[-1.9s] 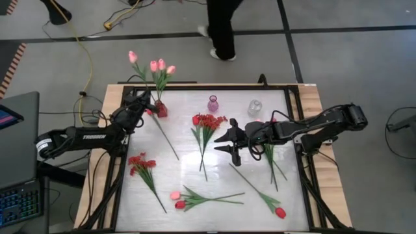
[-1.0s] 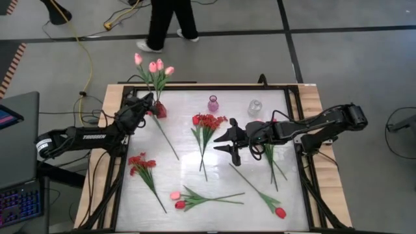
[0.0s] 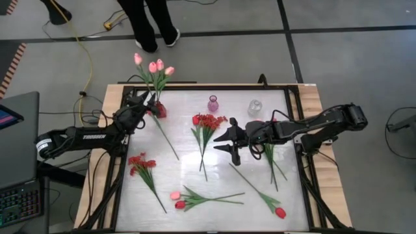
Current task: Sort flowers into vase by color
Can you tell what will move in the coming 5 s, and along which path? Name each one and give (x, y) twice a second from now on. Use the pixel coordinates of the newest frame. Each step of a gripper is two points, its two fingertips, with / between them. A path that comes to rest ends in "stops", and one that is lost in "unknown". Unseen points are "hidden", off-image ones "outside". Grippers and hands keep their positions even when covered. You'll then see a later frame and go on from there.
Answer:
pink tulip: (146, 77) (149, 78) (151, 81) (151, 83) (152, 86) (156, 88) stops
robot's left gripper: (150, 91)/(155, 93) (151, 91)/(151, 91) (154, 94)/(154, 94) (154, 98)/(154, 98) (154, 99)/(156, 99) (153, 98)/(159, 100) (151, 98)/(157, 102) (163, 112)/(167, 117) (169, 134)/(171, 140) (177, 147)/(179, 155) (190, 175)/(189, 184)
robot's right gripper: (214, 147)/(214, 140) (214, 147)/(214, 140) (214, 146)/(214, 140) (214, 147)/(214, 140) (214, 147)/(214, 140) (214, 147)/(214, 140) (214, 146)/(214, 140) (214, 146)/(214, 140) (214, 147)/(215, 140) (223, 164)/(222, 157) (223, 180)/(221, 173)

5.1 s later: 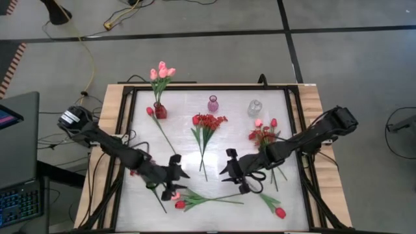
pink tulip: (202, 198) (202, 198) (202, 198) (202, 198) (202, 198) (202, 198) (201, 198) (200, 196) (198, 186) (201, 158) (201, 138)
robot's left gripper: (190, 178)/(188, 187) (185, 186)/(184, 194) (187, 178)/(185, 187) (179, 172)/(177, 181) (177, 173)/(175, 182) (177, 173)/(175, 182) (177, 172)/(175, 181) (178, 172)/(175, 181) (174, 165)/(173, 174) (166, 152)/(165, 160) (181, 142)/(182, 150)
robot's right gripper: (222, 181)/(220, 174) (222, 185)/(220, 178) (212, 198)/(210, 191) (206, 203)/(206, 196) (206, 201)/(206, 197) (207, 202)/(207, 197) (205, 202)/(205, 197) (204, 200)/(204, 200) (206, 186)/(206, 185) (214, 158)/(214, 158) (202, 138)/(201, 138)

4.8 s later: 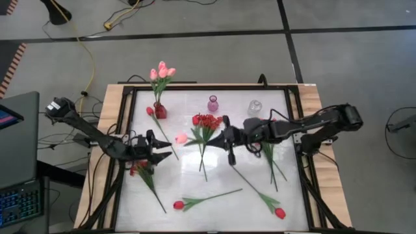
pink tulip: (203, 140) (198, 136) (196, 134) (196, 135) (196, 134) (193, 131) (181, 116) (167, 103) (158, 96) stops
robot's left gripper: (172, 144)/(173, 152) (196, 141)/(198, 149) (200, 135)/(202, 143) (201, 137)/(202, 144) (201, 139)/(201, 139) (201, 139)/(201, 139) (182, 116)/(182, 116) (159, 102)/(159, 102) (158, 96)/(158, 96) (158, 90)/(158, 90) (158, 95)/(158, 95)
robot's right gripper: (206, 143)/(206, 143) (197, 137)/(197, 137) (197, 138)/(197, 138) (197, 138)/(197, 138) (197, 138)/(197, 137) (199, 138)/(198, 132) (212, 136)/(211, 128) (209, 140)/(209, 133) stops

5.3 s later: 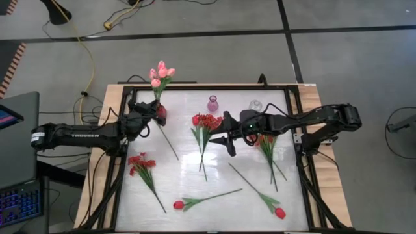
robot's left gripper: (158, 100)/(158, 100) (158, 103)/(158, 103) (155, 102)/(161, 105) (155, 102)/(162, 106) (157, 114)/(162, 119) (165, 132)/(168, 138) (168, 144)/(170, 148) (172, 151)/(174, 155) stops
robot's right gripper: (209, 141)/(209, 134) (209, 141)/(208, 134) (209, 141)/(208, 134) (209, 141)/(209, 134) (208, 138)/(208, 131) (208, 138)/(208, 131) (210, 141)/(210, 134) (221, 150)/(221, 143) (222, 149)/(222, 142) stops

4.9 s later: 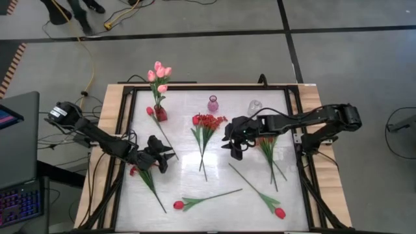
bunch of small red flowers: (266, 149) (266, 149) (266, 149) (266, 149) (266, 149) (266, 149) (266, 149) (263, 148) (255, 145) (250, 137) (253, 108)
robot's right gripper: (222, 147)/(222, 141) (238, 145)/(241, 140) (258, 156)/(263, 151) (269, 163)/(274, 160) (268, 169)/(273, 166) (270, 172)/(275, 169) (271, 178)/(275, 176) (273, 177)/(275, 176) (273, 178)/(274, 177) (262, 164)/(263, 164) (261, 120)/(262, 119)

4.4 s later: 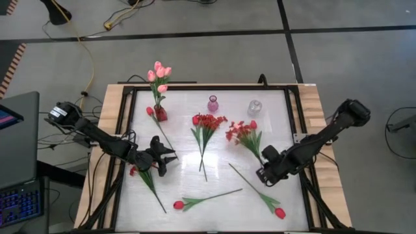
bunch of small red flowers: (249, 143) (252, 114) (255, 85) (259, 71) (262, 76) (262, 77) (258, 78) (254, 83) (251, 86) stops
robot's left gripper: (176, 152)/(177, 157) (176, 152)/(177, 157) (175, 148)/(177, 153) (176, 146)/(178, 151) (176, 145)/(178, 149) (184, 140)/(185, 146) (188, 136)/(190, 142) stops
robot's right gripper: (264, 169)/(265, 168) (258, 131)/(259, 130) (260, 100)/(261, 99) (254, 91)/(255, 91) (259, 95)/(259, 95) (259, 94)/(259, 94) (256, 97)/(256, 96) (255, 102)/(255, 101) (254, 103)/(256, 101) (253, 101)/(258, 99) (252, 109)/(258, 105)

